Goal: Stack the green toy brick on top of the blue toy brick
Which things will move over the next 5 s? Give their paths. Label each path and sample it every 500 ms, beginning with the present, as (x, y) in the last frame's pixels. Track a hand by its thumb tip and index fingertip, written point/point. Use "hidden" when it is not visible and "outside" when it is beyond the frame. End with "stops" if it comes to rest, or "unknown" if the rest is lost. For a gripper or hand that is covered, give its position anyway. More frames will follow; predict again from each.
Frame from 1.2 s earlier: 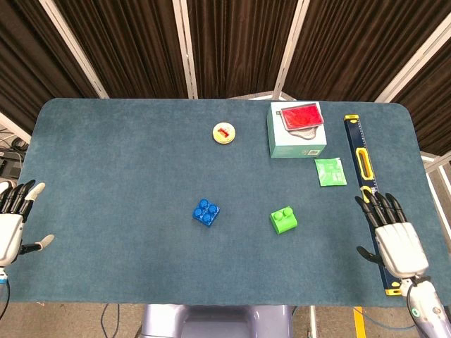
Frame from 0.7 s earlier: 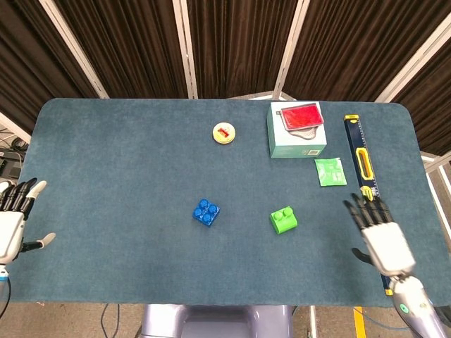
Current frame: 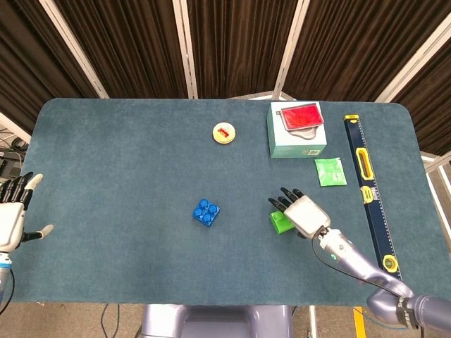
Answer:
green toy brick: (283, 220) (283, 220) (276, 221) (238, 215) hidden hidden hidden (203, 210) stops
left robot hand: (52, 226)/(42, 175) (54, 225)/(44, 175) (55, 225)/(46, 175) (49, 224)/(38, 173) (44, 223)/(30, 172) (40, 223)/(23, 172) stops
right robot hand: (296, 233)/(269, 199) (290, 230)/(267, 204) (284, 228)/(264, 209) (244, 222)/(221, 211) (208, 221)/(191, 220) (202, 217)/(184, 218) (202, 213)/(182, 211) (201, 214)/(182, 211) (201, 215)/(182, 212) (201, 215)/(182, 212) (200, 214)/(175, 209)

